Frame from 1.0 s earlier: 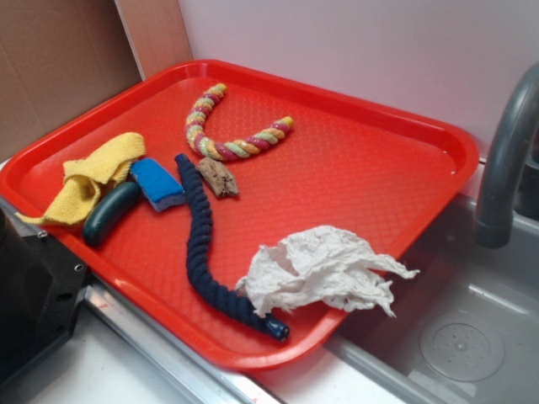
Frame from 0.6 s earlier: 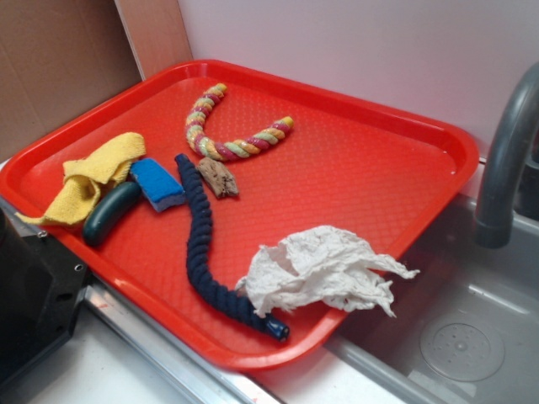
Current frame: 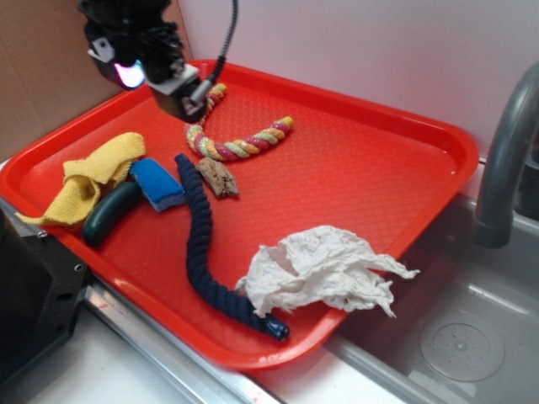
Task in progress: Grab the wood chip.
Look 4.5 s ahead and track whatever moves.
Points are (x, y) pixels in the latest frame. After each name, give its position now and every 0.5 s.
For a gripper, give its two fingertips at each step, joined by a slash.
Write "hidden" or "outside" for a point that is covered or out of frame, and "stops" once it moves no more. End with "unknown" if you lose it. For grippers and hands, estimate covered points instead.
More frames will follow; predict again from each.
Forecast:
wood chip: (218, 178) (218, 178) (218, 178) (221, 183) (198, 191) (172, 200) (167, 201) (173, 197) (179, 192) (153, 186)
dark blue rope: (205, 265) (205, 265) (205, 265) (194, 271) (176, 273) (159, 272) (155, 271) (155, 271) (155, 271) (151, 268)
blue sponge: (157, 184) (157, 184) (157, 184) (153, 189) (135, 194) (109, 199) (99, 201) (99, 201) (99, 201) (85, 198)
dark green cucumber: (110, 212) (110, 212) (110, 212) (108, 215) (99, 215) (79, 213) (67, 210) (67, 210) (67, 210) (50, 207)
yellow cloth: (89, 178) (89, 178) (89, 178) (90, 179) (86, 180) (75, 180) (68, 179) (68, 179) (68, 179) (61, 177)
robot's right gripper: (132, 87)/(180, 110) (196, 126)/(217, 159) (204, 157)/(209, 196) (223, 178)/(224, 223) (181, 192)/(182, 240) (133, 160)/(143, 206) (133, 156)/(142, 201) (192, 175)/(172, 217) (193, 189)/(176, 220) (182, 195)/(173, 220)

